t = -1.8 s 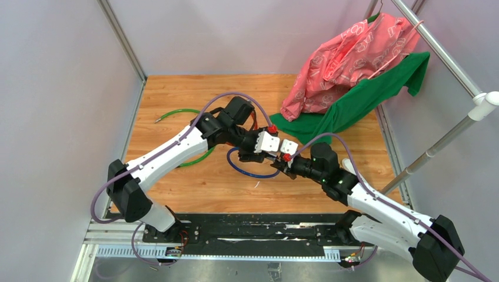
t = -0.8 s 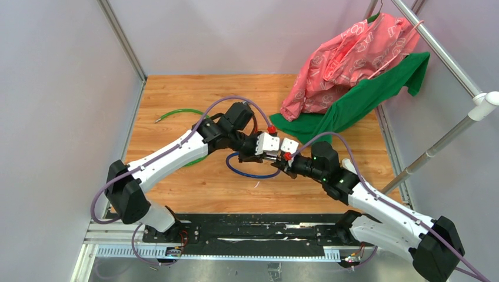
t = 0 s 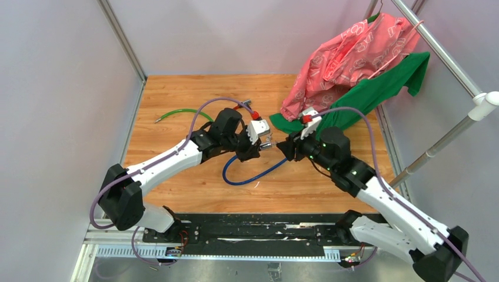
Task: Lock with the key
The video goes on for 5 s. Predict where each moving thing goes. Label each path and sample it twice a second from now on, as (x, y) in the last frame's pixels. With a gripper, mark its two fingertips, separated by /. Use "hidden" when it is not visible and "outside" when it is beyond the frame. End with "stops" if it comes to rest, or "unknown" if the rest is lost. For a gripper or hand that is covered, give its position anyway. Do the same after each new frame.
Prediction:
blue cable lock: (253, 164) (253, 164) (251, 165) (251, 165) (253, 172) (254, 179) (255, 182) stops
small silver keys: (274, 144) (272, 141) (268, 139) (266, 139) (260, 138) (258, 141) (261, 144) stops
green shirt: (355, 103) (356, 101) (361, 95) (363, 94) (361, 97) (357, 101) stops
robot's left gripper: (259, 151)/(260, 155) (259, 150)/(261, 153) (255, 150)/(257, 152) (254, 150)/(256, 153) (250, 145)/(253, 147) (248, 158)/(250, 159) (252, 157)/(254, 159) stops
robot's right gripper: (278, 143)/(286, 139) (295, 149)/(308, 152) (277, 145)/(290, 148) (277, 148)/(286, 150) (277, 157)/(277, 157) (273, 169)/(273, 169) (266, 168)/(267, 168) stops

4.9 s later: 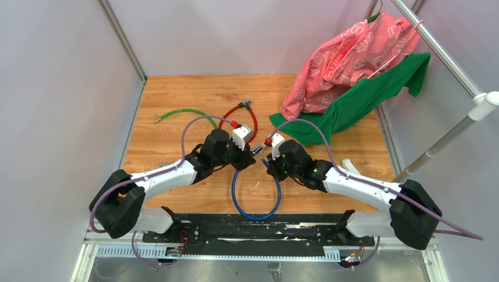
blue cable lock: (256, 183) (254, 182) (252, 178) (246, 163) (242, 150) (240, 142) (240, 144) (241, 153) stops
small silver keys: (264, 146) (265, 147) (267, 147) hidden hidden (267, 120) hidden hidden hidden (265, 146) (265, 146)
robot's left gripper: (253, 158)/(256, 160) (255, 159)/(257, 162) (255, 156)/(257, 159) (254, 138)/(255, 142) (254, 132)/(254, 136) (251, 126)/(251, 131) (250, 136)/(250, 140) (256, 146)/(256, 150) (257, 148)/(257, 153) (251, 147)/(251, 151) (251, 147)/(252, 151)
robot's right gripper: (269, 170)/(269, 170) (268, 169)/(269, 168) (268, 163)/(268, 163) (262, 148)/(263, 148) (260, 141)/(261, 141) (255, 132)/(256, 132) (256, 139)/(256, 139) (258, 145)/(259, 145) (262, 153)/(264, 150) (261, 157)/(264, 154) (261, 164)/(266, 155)

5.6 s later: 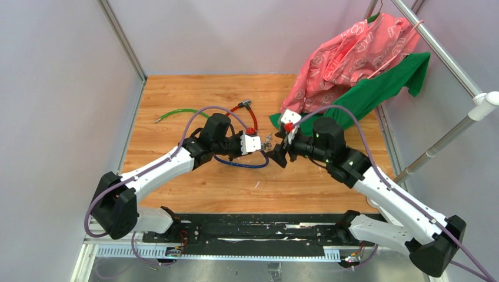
robot's right gripper: (265, 152)/(275, 135) (267, 143)/(276, 136) (266, 146)/(270, 142) (265, 147)/(267, 146) (267, 147)/(267, 147) (266, 152)/(266, 152) (265, 153)/(265, 153) (265, 153)/(265, 153) (271, 158)/(269, 147) (269, 140)/(280, 132) (270, 155)/(280, 155)

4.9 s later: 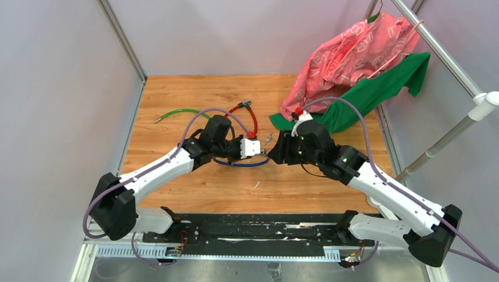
robot's right gripper: (270, 153)/(280, 153) (263, 155)/(276, 156) (268, 152)/(277, 154) (267, 151)/(276, 153) (279, 148)/(290, 151) (296, 139)/(301, 150) (273, 148)/(275, 156) (269, 150)/(270, 154) (271, 150)/(272, 153) (272, 150)/(272, 150) (273, 146)/(273, 146)

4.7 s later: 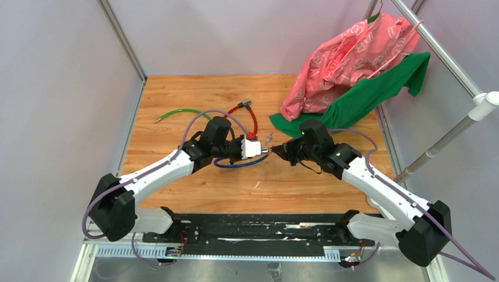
robot's right gripper: (274, 148)/(274, 148) (273, 146)/(273, 146) (272, 147)/(272, 147) (275, 148)/(279, 151) (279, 152)/(287, 150) (272, 161)/(276, 148) (272, 161)/(274, 147) (270, 159)/(272, 145) (268, 159)/(270, 145) (266, 154)/(266, 150) (264, 151)/(264, 149)

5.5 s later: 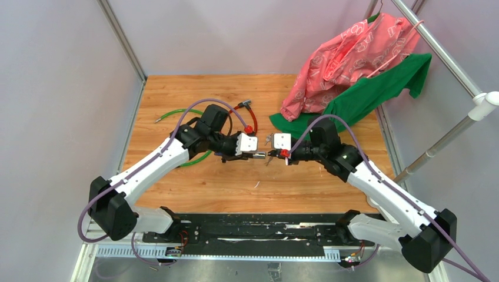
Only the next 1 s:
robot's right gripper: (269, 153)/(269, 153) (279, 155)/(279, 155) (272, 160)/(274, 146)

